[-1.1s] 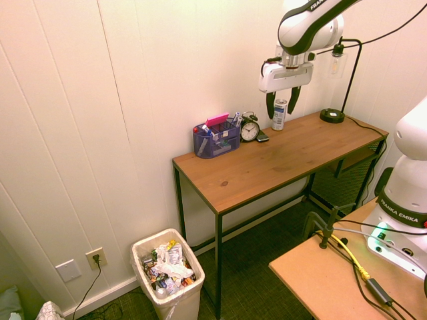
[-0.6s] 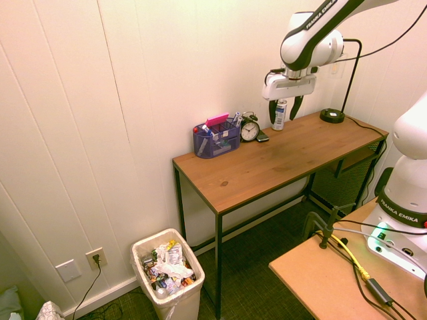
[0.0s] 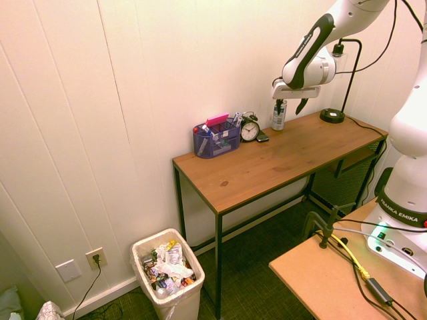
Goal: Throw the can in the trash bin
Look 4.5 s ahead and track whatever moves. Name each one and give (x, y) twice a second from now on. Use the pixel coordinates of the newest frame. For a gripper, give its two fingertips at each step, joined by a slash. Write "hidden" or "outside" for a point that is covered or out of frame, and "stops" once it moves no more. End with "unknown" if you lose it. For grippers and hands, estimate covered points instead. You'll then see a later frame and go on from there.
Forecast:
white and blue can: (279, 115) (279, 115) (279, 115) (281, 115) (287, 117) (272, 128) (225, 133) (176, 141) (163, 182) (167, 225)
robot gripper: (279, 115)/(296, 114) (276, 110)/(293, 110) (271, 111)/(288, 111) (274, 111)/(287, 110) (282, 114)/(293, 112) (265, 125)/(278, 120) (215, 131)/(230, 123) (165, 139)/(180, 130) (147, 153)/(163, 145) (145, 151)/(160, 147)

